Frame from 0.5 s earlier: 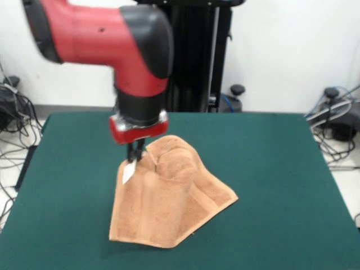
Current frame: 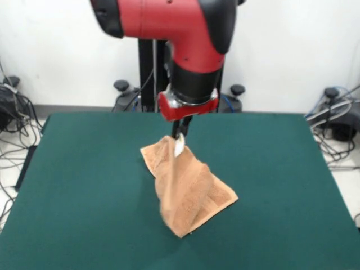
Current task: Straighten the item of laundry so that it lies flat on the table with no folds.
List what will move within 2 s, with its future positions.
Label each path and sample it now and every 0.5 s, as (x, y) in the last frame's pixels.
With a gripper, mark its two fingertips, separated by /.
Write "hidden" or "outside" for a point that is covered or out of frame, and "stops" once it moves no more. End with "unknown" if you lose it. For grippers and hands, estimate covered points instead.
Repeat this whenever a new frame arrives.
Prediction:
peach towel: (186, 186) (185, 178) (182, 169) (182, 164) (182, 164)
gripper: (180, 137)/(180, 137) (178, 126)/(178, 126) (171, 116)/(171, 116) (182, 110)/(182, 110) (173, 107)/(173, 107)

